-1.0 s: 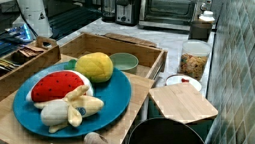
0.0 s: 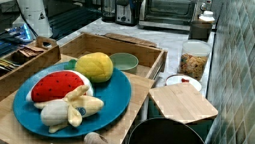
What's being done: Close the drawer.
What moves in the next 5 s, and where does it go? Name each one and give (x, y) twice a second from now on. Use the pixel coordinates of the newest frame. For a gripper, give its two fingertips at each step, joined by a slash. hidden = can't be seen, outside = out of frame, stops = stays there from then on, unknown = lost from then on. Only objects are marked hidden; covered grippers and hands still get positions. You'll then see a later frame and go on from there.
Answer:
wooden drawer: (111, 61) (111, 61) (111, 61) (111, 61) (111, 61) (111, 61) (109, 63) (108, 64) (106, 65) hidden hidden
green bowl: (124, 64) (124, 64) (124, 64) (124, 64) (124, 64) (123, 64) (122, 65) (121, 66) (119, 68) hidden hidden
robot gripper: outside outside outside (137, 28)/(139, 29) (136, 35)/(139, 35) (135, 42)/(138, 43) (129, 44)/(132, 45) (123, 46)/(126, 47) (118, 48)/(121, 49) (107, 55)/(111, 56) (97, 62)/(101, 63)

